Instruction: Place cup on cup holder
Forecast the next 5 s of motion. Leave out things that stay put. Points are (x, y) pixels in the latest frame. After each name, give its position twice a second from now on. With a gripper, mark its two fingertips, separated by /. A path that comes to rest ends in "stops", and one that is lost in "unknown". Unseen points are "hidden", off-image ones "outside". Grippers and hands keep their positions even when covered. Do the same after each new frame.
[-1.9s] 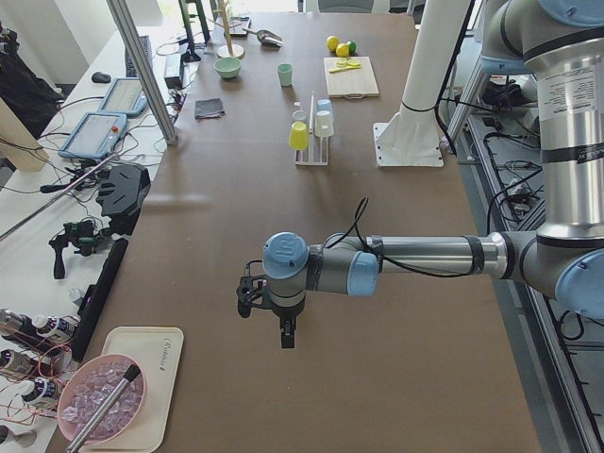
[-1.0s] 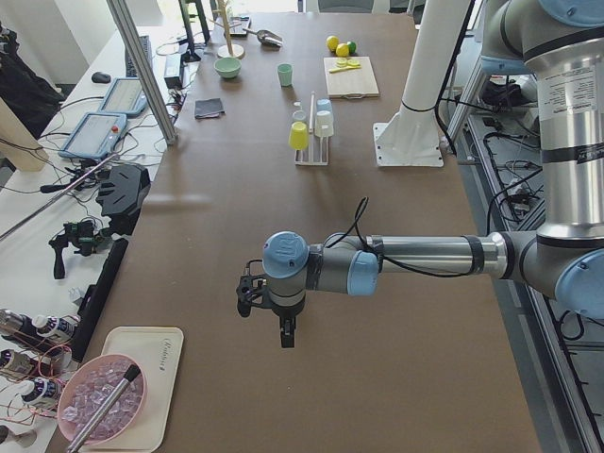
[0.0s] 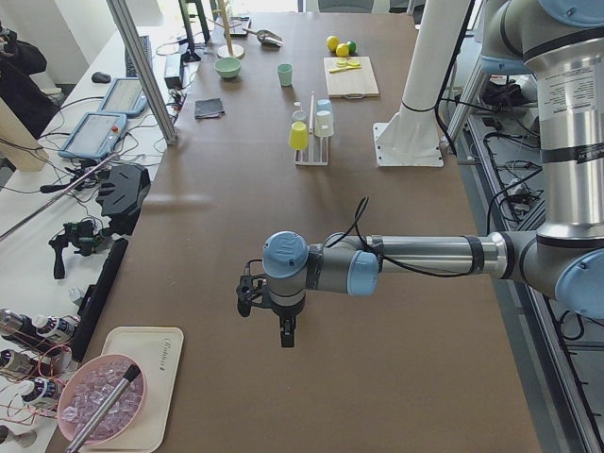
robot's left gripper: (288, 341)/(289, 306) (288, 340)/(289, 306) (287, 339)/(288, 305) (286, 340)/(287, 306) (269, 322)/(271, 289) (246, 277)/(252, 249) (243, 258)/(251, 233) (246, 255)/(255, 233) (250, 260)/(263, 238) (253, 263)/(267, 242) (260, 266)/(274, 246)
robot's right gripper: (299, 0)/outside (299, 0)/outside outside (291, 5)/outside (285, 13)/(282, 3) (283, 30)/(277, 19) (271, 48)/(263, 38) (275, 69)/(264, 59) (285, 81)/(272, 73) (289, 83)/(276, 76) (293, 84)/(280, 78)

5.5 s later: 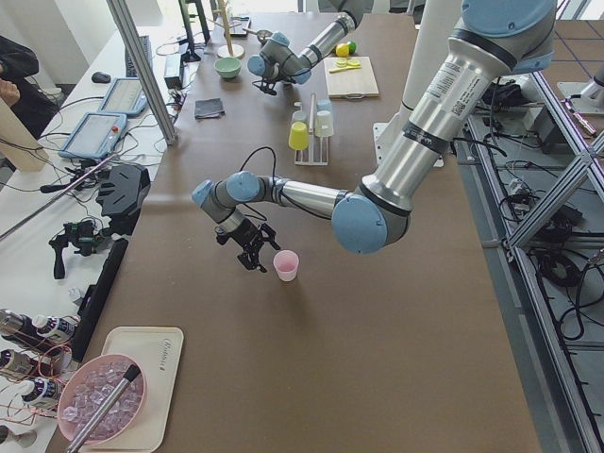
pink cup: (286, 265) (286, 265) (286, 265) (286, 265) (286, 266) (284, 266) (276, 258) (267, 249) (249, 235) (241, 217) (233, 199)
green cup: (285, 75) (284, 65) (283, 56) (280, 47) (276, 39) (273, 40) (273, 41) (274, 42) (274, 38) (270, 32) (266, 26)
robot's left gripper: (266, 272)/(279, 251) (269, 273)/(281, 252) (272, 278)/(285, 257) (275, 281)/(288, 261) (278, 284)/(291, 263) (282, 282)/(292, 266) (283, 276)/(292, 261) (263, 264)/(275, 249) (241, 252)/(256, 238) (219, 252)/(236, 241) (204, 220)/(221, 211)
robot's right gripper: (295, 82)/(281, 77) (297, 81)/(283, 76) (295, 67)/(284, 64) (290, 51)/(280, 49) (287, 45)/(277, 43) (283, 47)/(272, 46) (282, 51)/(271, 50) (283, 50)/(271, 51) (283, 48)/(270, 48) (281, 42)/(267, 41) (276, 36)/(262, 34)

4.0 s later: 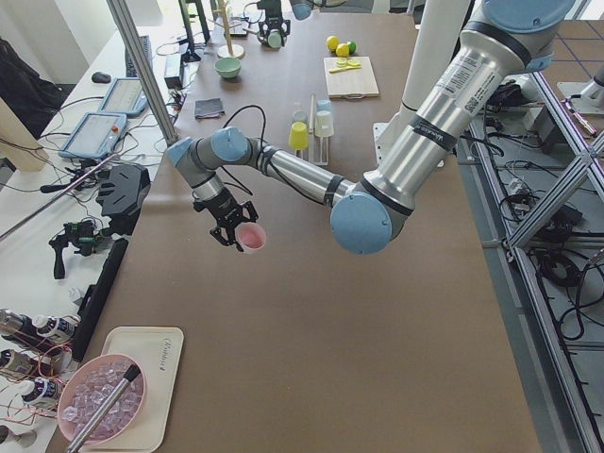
pink cup: (250, 237) (242, 219) (234, 201) (228, 188) hidden hidden hidden (320, 124) stops
green cup: (275, 39) (270, 32) (266, 26) (264, 25) (268, 35) (274, 48) (283, 65) (288, 81) (292, 91) (294, 96) (295, 98)
robot's left gripper: (243, 251)/(258, 238) (221, 253)/(238, 241) (204, 224)/(221, 216) (218, 176)/(234, 168) (243, 136)/(257, 125) (263, 119)/(279, 111) (278, 99)/(293, 91) (310, 99)/(325, 92) (318, 103)/(333, 96) (315, 104)/(329, 97) (310, 107)/(325, 100)
robot's right gripper: (283, 48)/(270, 49) (281, 43)/(267, 42) (277, 37)/(263, 35) (266, 31)/(253, 29) (259, 33)/(249, 32) (276, 50)/(264, 51) (284, 69)/(271, 69) (289, 88)/(275, 86) (294, 99)/(281, 97) (295, 103)/(282, 100) (296, 105)/(283, 102)

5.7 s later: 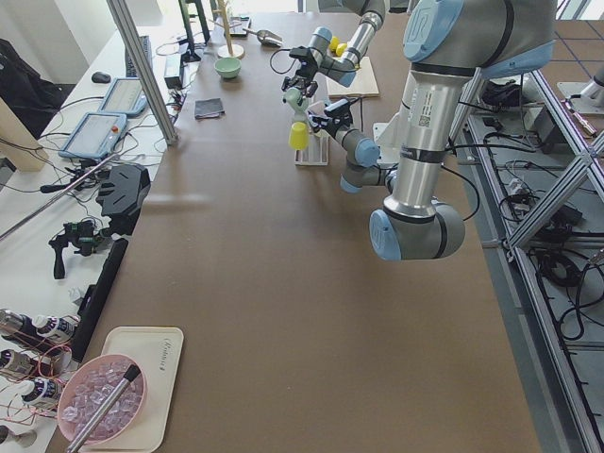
robot's left gripper: (309, 112)/(323, 106) (311, 116)/(325, 109) (312, 121)/(327, 113) (312, 121)/(332, 111) (301, 110)/(322, 101) (264, 102)/(285, 93) (227, 144)/(249, 134) (213, 166)/(233, 151) (242, 220)/(258, 201) (260, 271)/(272, 249) (258, 314)/(265, 287)
robot's right gripper: (298, 106)/(284, 103) (298, 106)/(284, 103) (302, 103)/(284, 100) (301, 102)/(283, 100) (299, 101)/(281, 99) (293, 94)/(276, 92) (289, 84)/(273, 82) (281, 72)/(269, 71) (275, 72)/(267, 67) (276, 72)/(269, 65) (281, 55)/(278, 46)

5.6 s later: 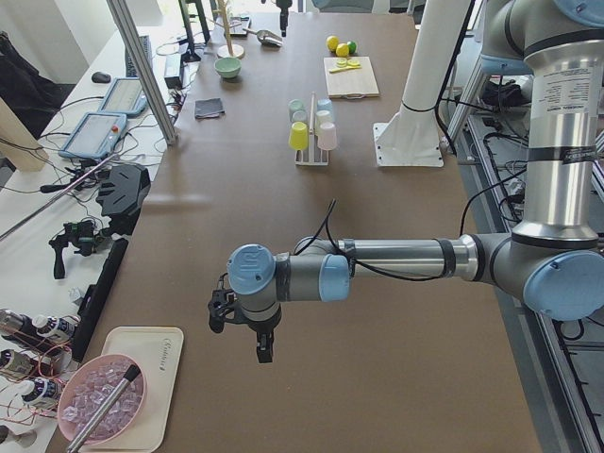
robot's left gripper: (269, 354)/(270, 318) (277, 357)/(277, 320) (270, 336)/(270, 301) (275, 340)/(274, 305) stops
robot's right gripper: (284, 38)/(286, 28) (296, 22)/(298, 13) (312, 9)/(311, 0) (318, 6)/outside (316, 7)/outside (314, 8)/(314, 0) (310, 7)/outside stops

